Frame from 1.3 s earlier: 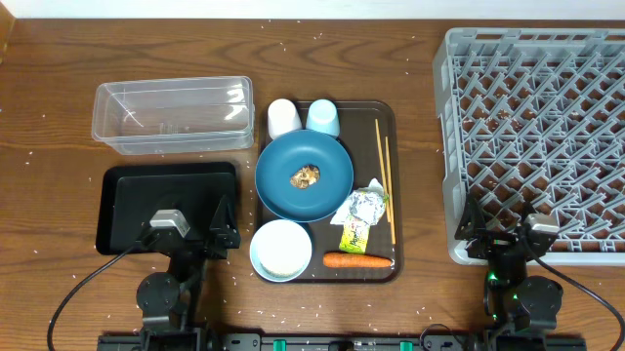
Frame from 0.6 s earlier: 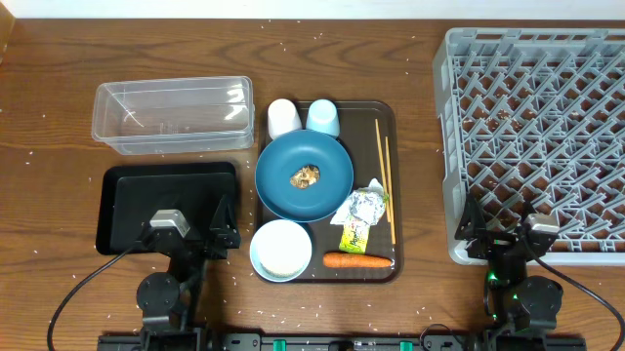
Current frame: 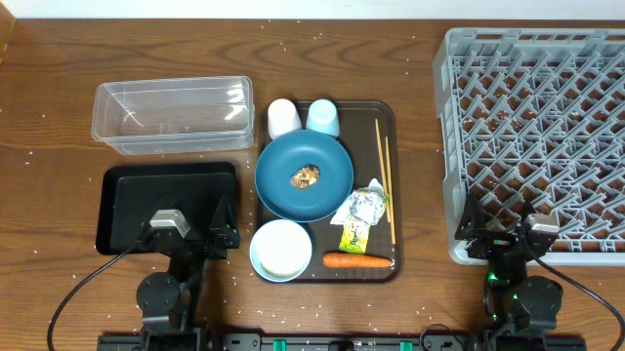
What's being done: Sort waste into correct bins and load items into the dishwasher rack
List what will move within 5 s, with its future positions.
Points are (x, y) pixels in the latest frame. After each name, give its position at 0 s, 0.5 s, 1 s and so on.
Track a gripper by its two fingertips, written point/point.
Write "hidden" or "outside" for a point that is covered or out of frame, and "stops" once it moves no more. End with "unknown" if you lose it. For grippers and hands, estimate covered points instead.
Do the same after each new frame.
robot's left gripper: (181, 199)/(227, 197) (181, 199)/(227, 197) (181, 199)/(227, 197) (181, 199)/(227, 197) (205, 200)/(243, 203) (247, 207)/(268, 222) (237, 207)/(271, 204) (276, 227)/(322, 232) (274, 245)/(325, 247) (284, 236)/(335, 235) (278, 243)/(327, 242)

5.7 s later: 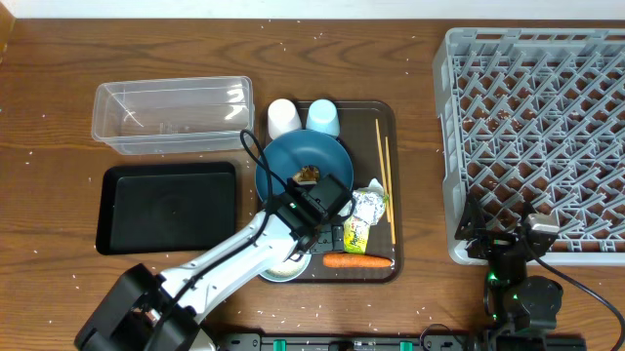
robot's left gripper: (286, 240)/(331, 238) (286, 244)/(325, 241) (301, 244)/(321, 243) (304, 247)/(311, 247) (304, 250)/(305, 250) (310, 243)/(311, 243) (268, 214)/(271, 213) (300, 239)/(318, 236) (295, 242)/(313, 239) (298, 244)/(315, 241) (306, 244)/(307, 244)

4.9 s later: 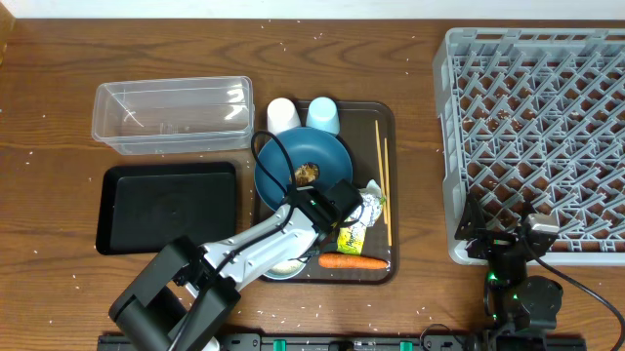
light blue bowl: (279, 250) (277, 253) (270, 241) (221, 206) (189, 194) (190, 181) (184, 178) (175, 176) (171, 174) (177, 179) (179, 182)
white rice: (280, 250) (279, 253) (270, 241) (219, 204) (185, 200) (183, 208) (183, 214) stops
robot's left gripper: (306, 244)/(307, 244) (303, 250)/(304, 250) (309, 234)/(310, 234) (246, 188)/(247, 188) (203, 167)/(204, 166) (189, 159)/(189, 159) (177, 156)/(176, 156) (166, 154)/(166, 153) (160, 149)/(160, 149) (167, 157)/(167, 156) (170, 159)/(170, 159)

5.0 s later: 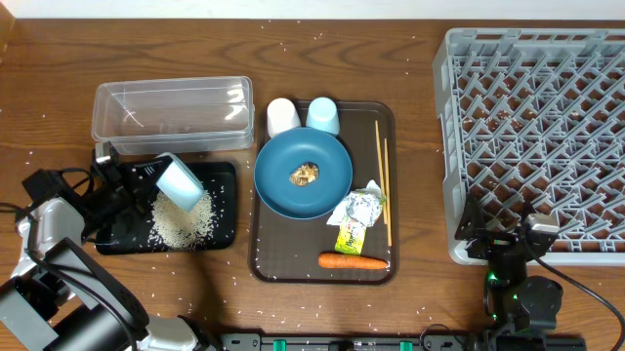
light blue bowl: (179, 182) (181, 183) (177, 176) (176, 172) (176, 170) (185, 182) (177, 168) (176, 168) (178, 162) (223, 164) (252, 213)
robot's left gripper: (170, 159)/(170, 159) (172, 160)/(171, 159) (173, 156)/(172, 156) (169, 149)/(168, 148) (168, 147)/(168, 147) (179, 159)/(179, 159) (171, 147)/(171, 146) (161, 144)/(161, 143) (161, 135)/(161, 134) (240, 143)/(240, 143) (275, 192)/(276, 191)

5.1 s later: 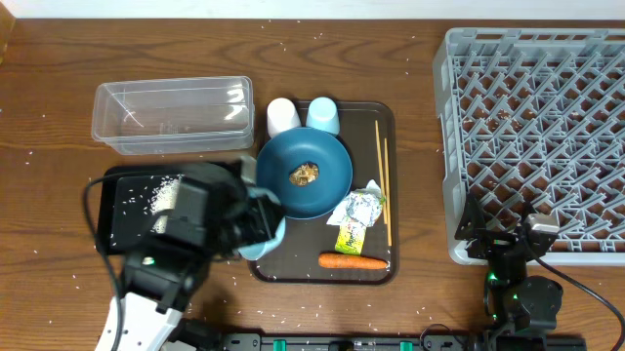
light blue bowl: (256, 224) (280, 249) stops
brown food scrap: (304, 175) (304, 175) (304, 175) (304, 175) hidden hidden hidden hidden (304, 175) (300, 173) (280, 175)
robot's left gripper: (283, 209)/(284, 209) (316, 244)/(317, 244) (305, 252)/(317, 251) (316, 226)/(330, 226) (302, 207)/(330, 213) (327, 180)/(355, 187) (330, 167)/(357, 172) (331, 167)/(355, 171) (333, 174)/(352, 178) (340, 178)/(342, 179) (341, 170)/(342, 170)

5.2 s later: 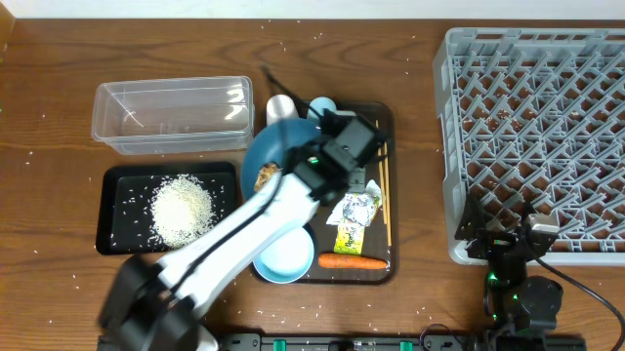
dark blue plate: (289, 168) (213, 176) (193, 185) (169, 183) (176, 185) (235, 179) (281, 171) (296, 172) (300, 175) (316, 175) (313, 175)
brown food scrap: (268, 177) (204, 194) hidden hidden hidden (192, 207) stops
yellow and silver foil wrapper: (356, 221) (356, 221) (356, 221) (356, 221) (356, 221) (356, 221) (356, 221) (358, 222) (362, 222) (372, 224) (380, 225)
robot's left gripper: (337, 163)/(339, 163) (249, 138)/(250, 137) (191, 147)/(191, 146) (147, 152)/(147, 151) (161, 153)/(160, 152) (262, 158)/(263, 158) (333, 168)/(334, 168) (339, 172)/(341, 172) (331, 172)/(346, 174) (321, 180)/(338, 182) (351, 225)/(366, 231)

